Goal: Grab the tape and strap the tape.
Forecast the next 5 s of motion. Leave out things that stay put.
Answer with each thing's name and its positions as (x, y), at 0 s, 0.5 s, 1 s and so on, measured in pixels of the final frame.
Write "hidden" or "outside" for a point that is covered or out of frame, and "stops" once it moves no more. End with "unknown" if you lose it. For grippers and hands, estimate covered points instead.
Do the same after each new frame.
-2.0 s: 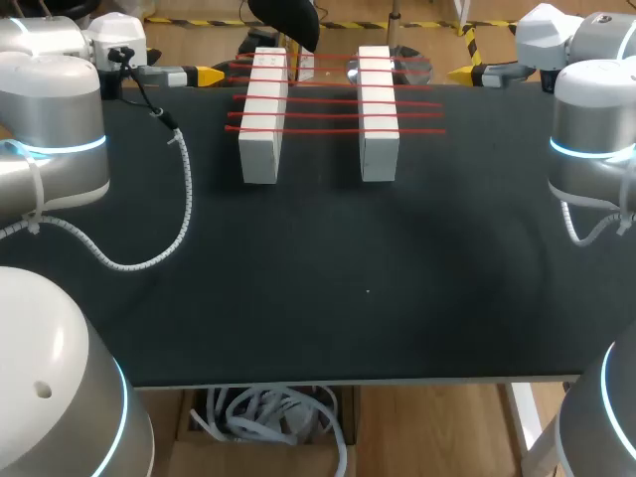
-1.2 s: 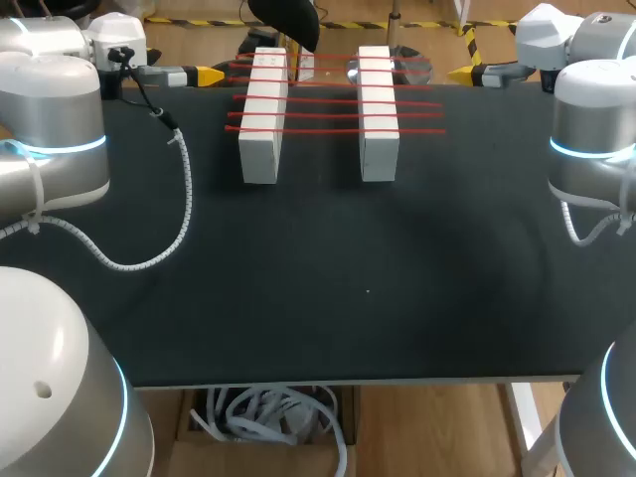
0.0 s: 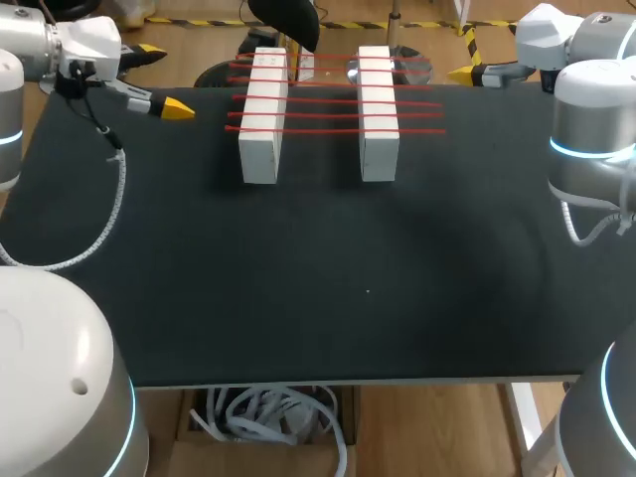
robot's left gripper: (178, 81) (192, 91) (203, 111) (214, 119) (222, 124) (223, 125) (225, 125) (225, 127) (226, 128) (227, 127) (229, 121)

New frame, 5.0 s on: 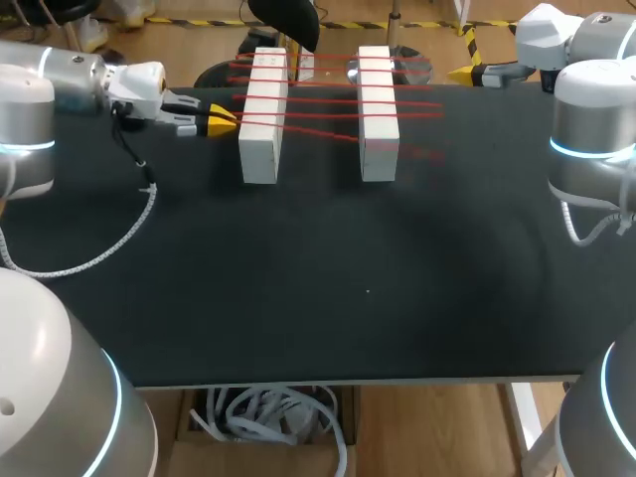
red cable tie: (337, 136) (332, 119) (334, 109) (335, 107) (332, 103) (335, 83) (342, 58) (344, 44) (346, 40) (345, 44) (344, 46)
robot's left gripper: (229, 121) (224, 99) (229, 98) (227, 97) (227, 97) (226, 89) (215, 75) (211, 70) (215, 65) stops
robot's right gripper: (482, 53) (482, 53) (482, 53) (482, 53) (482, 53) (482, 53) (482, 53) (482, 53) (482, 53) (482, 53) (491, 29)

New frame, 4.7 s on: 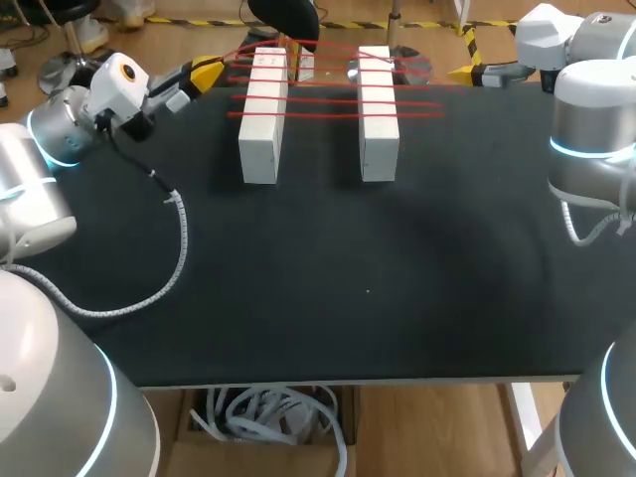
robot's right gripper: (482, 52) (496, 32) (493, 45) (481, 52) (465, 58) (447, 64) (435, 65) (439, 65) (440, 57) (435, 60) (435, 63)

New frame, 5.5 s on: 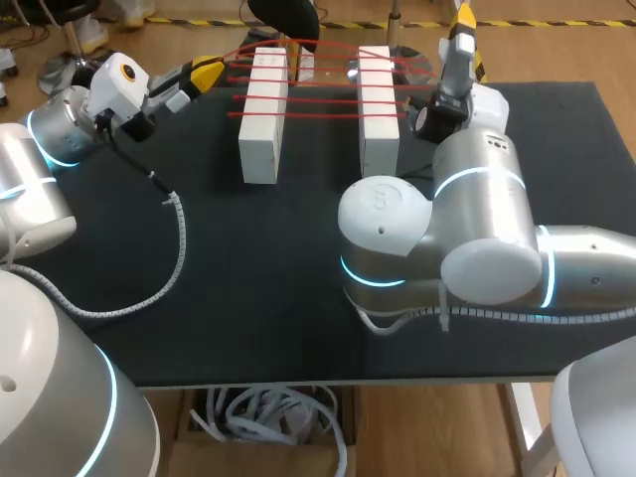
robot's right gripper: (437, 57) (446, 47) (449, 49) (450, 49) (450, 49) (450, 49) (450, 48) (449, 48) stops

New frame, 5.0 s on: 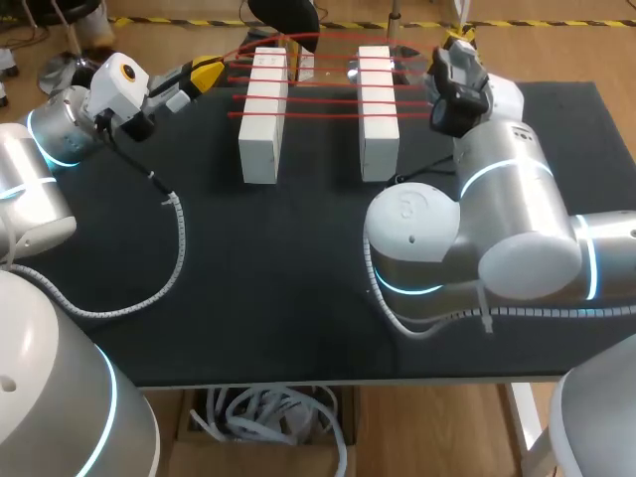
red cable tie: (346, 37) (346, 36) (346, 35) (347, 34) (343, 24) (340, 17) (339, 19) (338, 26) (331, 48) (329, 59) (330, 63)
robot's left gripper: (215, 64) (215, 64) (215, 64) (215, 64) (219, 67) (221, 52) (219, 46) (219, 46) (231, 23) (229, 14) (235, 8)

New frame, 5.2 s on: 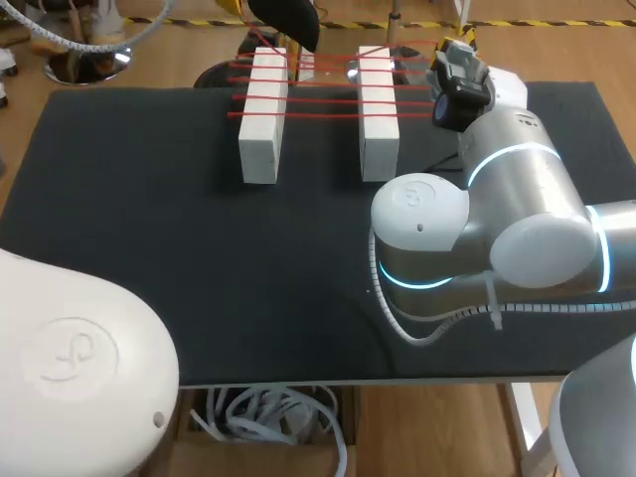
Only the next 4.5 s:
red cable tie: (330, 65) (334, 67) (334, 67) (334, 67) (334, 67) (331, 68) (331, 67) (333, 64) (333, 53) (331, 50)
robot's left gripper: (237, 0) outside stops
robot's right gripper: (443, 49) (443, 49) (443, 49) (441, 45) (446, 16) (427, 8) (417, 1) outside outside outside

